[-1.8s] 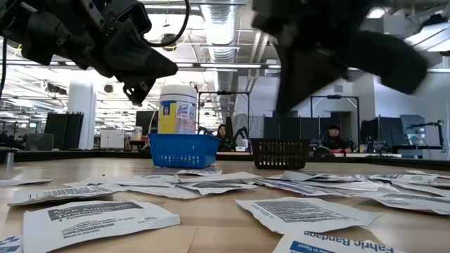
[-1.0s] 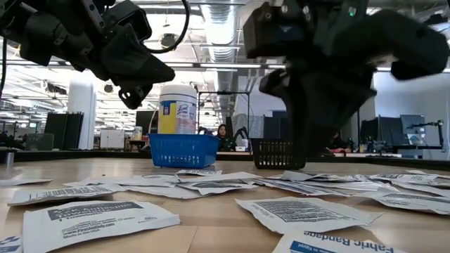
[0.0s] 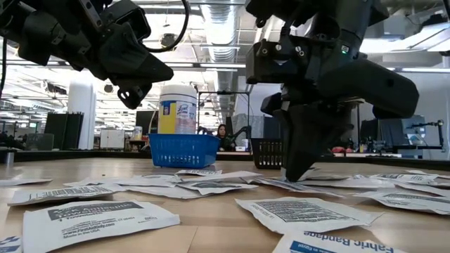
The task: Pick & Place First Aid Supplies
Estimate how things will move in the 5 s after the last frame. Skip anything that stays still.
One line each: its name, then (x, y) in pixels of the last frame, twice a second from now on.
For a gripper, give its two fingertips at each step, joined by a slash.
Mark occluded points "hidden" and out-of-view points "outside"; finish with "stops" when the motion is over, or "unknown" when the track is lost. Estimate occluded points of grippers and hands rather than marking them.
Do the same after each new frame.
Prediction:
small white packet: (305, 174) (264, 86) (274, 129) hidden hidden hidden hidden hidden hidden hidden hidden
robot's left gripper: (171, 75)/(170, 74) (170, 77)/(170, 76) (168, 83)/(168, 82) (164, 81)/(164, 80) (152, 64)/(152, 64) (13, 129)/(13, 129) outside outside outside outside outside
robot's right gripper: (289, 186)/(288, 186) (242, 89)/(242, 89) (264, 131)/(264, 131) (258, 131)/(262, 128) (251, 93)/(241, 93) (259, 64)/(254, 68) (236, 44)/(232, 52) (228, 45)/(225, 54) (233, 38)/(227, 47) stops

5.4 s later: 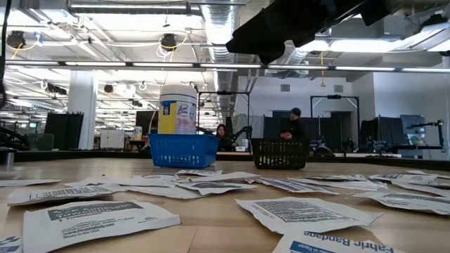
white wipe packet: hidden (76, 167) (92, 170) (94, 170) (94, 170) (94, 170) (97, 169) (146, 125) hidden hidden hidden
robot's left gripper: outside (49, 168)/(49, 168) (83, 149)/(80, 150) (64, 160)/(57, 161) (66, 162)/(60, 164) (62, 164)/(56, 167) (61, 173)/(58, 175) (123, 117)/(123, 117) (178, 121)/(178, 121) (180, 101)/(179, 95) outside
robot's right gripper: (233, 38)/(227, 47) (232, 38)/(226, 47) (232, 38)/(226, 47) (233, 39)/(227, 48) (233, 38)/(227, 47) (233, 38)/(227, 48) (233, 38)/(227, 48) (233, 39)/(227, 48) (233, 39)/(227, 48) (237, 47)/(231, 56) (237, 46)/(231, 55)

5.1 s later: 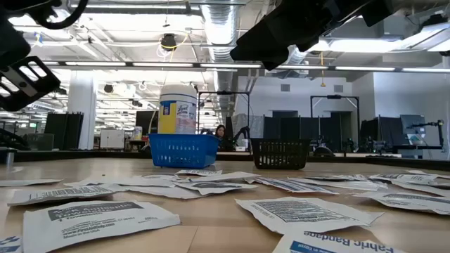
white wipe packet: (25, 183) (28, 180) (32, 178) (95, 123) (162, 104) hidden hidden hidden hidden hidden hidden
white wipe packet: (220, 177) (220, 177) (220, 177) (220, 177) (220, 177) (220, 177) (220, 177) (220, 177) (213, 178) (213, 161) (216, 140)
white packet with dark label: (216, 187) (216, 187) (216, 187) (216, 187) (216, 187) (216, 187) (216, 187) (216, 187) (206, 184) (209, 183) (216, 183)
robot's left gripper: outside (53, 135)/(41, 131) (57, 193)/(49, 194) (99, 147)/(99, 147) (188, 96)/(188, 95) (192, 121)/(195, 120) (196, 69)/(194, 58) (143, 122)/(134, 116) (154, 128)/(147, 124) (163, 130)/(158, 126) (163, 130)/(158, 126)
robot's right gripper: (237, 46)/(231, 55) (237, 46)/(231, 55) (237, 46)/(231, 56) (237, 46)/(231, 55) (231, 48)/(227, 56) (228, 49)/(224, 56) (209, 66)/(201, 72) (218, 154)/(206, 153) (208, 189)/(198, 184) (210, 196)/(206, 194) (209, 178)/(209, 178)

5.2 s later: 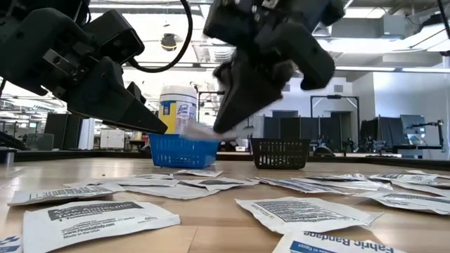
white wipe packet: (217, 131) (201, 121) hidden hidden hidden hidden hidden hidden hidden hidden hidden
white wipe packet: (127, 181) (127, 181) (127, 181) (127, 181) (127, 181) (127, 181) (130, 177) (147, 145) (193, 94) hidden hidden
robot's left gripper: (163, 130)/(158, 126) (168, 131)/(164, 127) (170, 133)/(166, 130) (164, 134)/(159, 130) (118, 164)/(107, 158) (99, 180)/(87, 177) (93, 204)/(88, 205) (142, 131)/(142, 131) (188, 110)/(188, 110) (187, 127)/(190, 126) (88, 99)/(78, 87)
robot's right gripper: (217, 133)/(217, 133) (197, 102)/(197, 102) (187, 113)/(188, 112) (187, 119)/(190, 116) (208, 125)/(203, 123) (206, 123)/(202, 122) (205, 123)/(202, 122) (203, 124)/(200, 123) stops

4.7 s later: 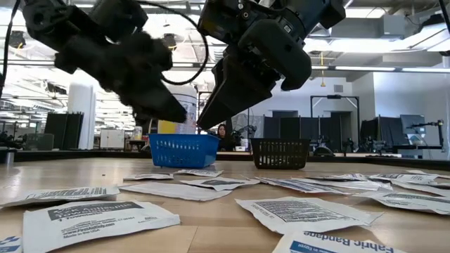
white printed towelette packet: (61, 195) (61, 195) (61, 195) (61, 195) (92, 186) (111, 181) (113, 181) (117, 180) (122, 179) (127, 177) (129, 176)
white printed towelette packet: hidden hidden hidden hidden hidden (100, 176) (102, 176) (114, 166) (140, 140) (166, 114) (182, 121)
antiseptic towelette packet: (97, 221) (97, 221) (97, 221) (97, 221) (115, 219) (127, 218) stops
small printed packet: (149, 176) (149, 176) (149, 176) (149, 176) (153, 176) (155, 176) (155, 176) (156, 176) (158, 175) stops
robot's left gripper: (185, 121)/(184, 116) (30, 124)/(10, 114) outside outside (90, 180)/(82, 182) (119, 130)/(116, 128) (110, 171)/(105, 174) (106, 182)/(104, 183) (122, 150)/(122, 150) (154, 83)/(154, 83) (176, 116)/(177, 116)
robot's right gripper: (202, 126)/(200, 124) (199, 123)/(197, 122) (196, 121)/(193, 119) (196, 121)/(193, 119) (191, 119)/(190, 117) (190, 120)/(190, 118) (190, 120)/(190, 118) (190, 120)/(190, 118) (191, 120)/(190, 119) stops

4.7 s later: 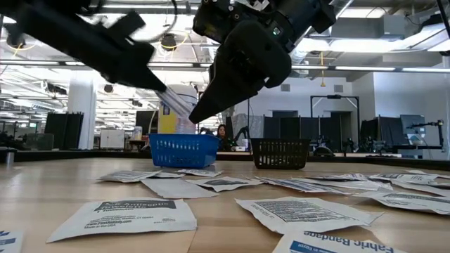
white printed towelette packet: (129, 176) (129, 176) (129, 176) (129, 176) (129, 176) (138, 175) (142, 174) (148, 174) (168, 174) (186, 176) (186, 176)
white printed towelette packet: (176, 103) (184, 127) hidden hidden hidden hidden hidden hidden hidden hidden hidden
small printed packet: (162, 175) (162, 175) (162, 175) (162, 175) (162, 175) (162, 173) (162, 173) (167, 173) (183, 173) (191, 174) (191, 174)
blue and white packet: (198, 172) (198, 172) (198, 172) (198, 172) (198, 172) (197, 172) (197, 171) (201, 171) (213, 172) (219, 173) (219, 173)
robot's left gripper: (167, 91)/(167, 91) (180, 120)/(182, 120) (174, 108)/(172, 99) (117, 85)/(106, 74) (93, 177)/(82, 178) (104, 172)/(95, 172) (124, 173)/(120, 173) stops
robot's right gripper: (192, 120)/(191, 119) (194, 122)/(193, 121) (197, 125)/(196, 124) (166, 128)/(167, 129) (147, 162)/(147, 160) (151, 175)/(156, 176) (153, 178)/(156, 178) (156, 180)/(157, 180) (179, 164)/(179, 164) (205, 139)/(205, 139) (194, 161)/(195, 160)

